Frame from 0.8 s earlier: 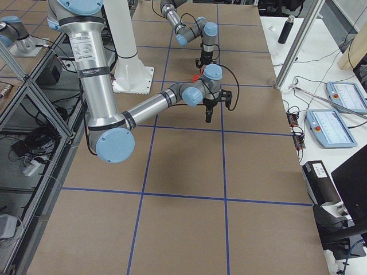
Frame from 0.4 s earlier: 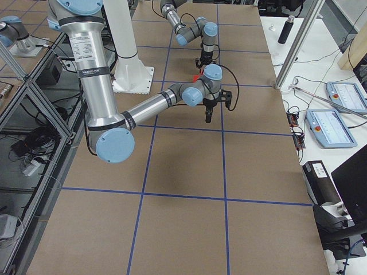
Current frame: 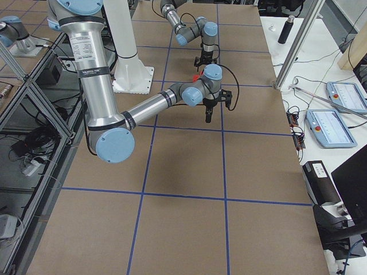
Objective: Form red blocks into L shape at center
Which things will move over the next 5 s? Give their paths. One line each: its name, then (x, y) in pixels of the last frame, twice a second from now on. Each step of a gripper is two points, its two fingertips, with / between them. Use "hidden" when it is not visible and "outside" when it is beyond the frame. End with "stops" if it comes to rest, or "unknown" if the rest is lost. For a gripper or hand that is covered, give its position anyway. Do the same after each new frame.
robot's left gripper: (198, 70)/(210, 71) (199, 67)/(211, 69) (198, 66)/(210, 68) (196, 66)/(208, 68) (194, 68)/(206, 70) (193, 68)/(204, 70) (192, 68)/(203, 71) (191, 69)/(203, 71) (191, 68)/(203, 71) (192, 61)/(204, 64) (194, 40)/(203, 44)

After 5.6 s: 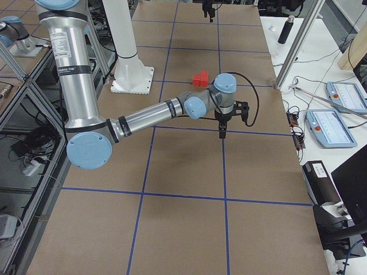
robot's left gripper: (205, 16)/(210, 21) (210, 2)/(211, 6) outside/(213, 1) outside stops
robot's right gripper: (222, 123)/(222, 138) (222, 139)/(221, 158) (220, 154)/(222, 173) (222, 156)/(225, 175) (220, 161)/(222, 180) (219, 162)/(221, 181) (218, 159)/(220, 178) stops

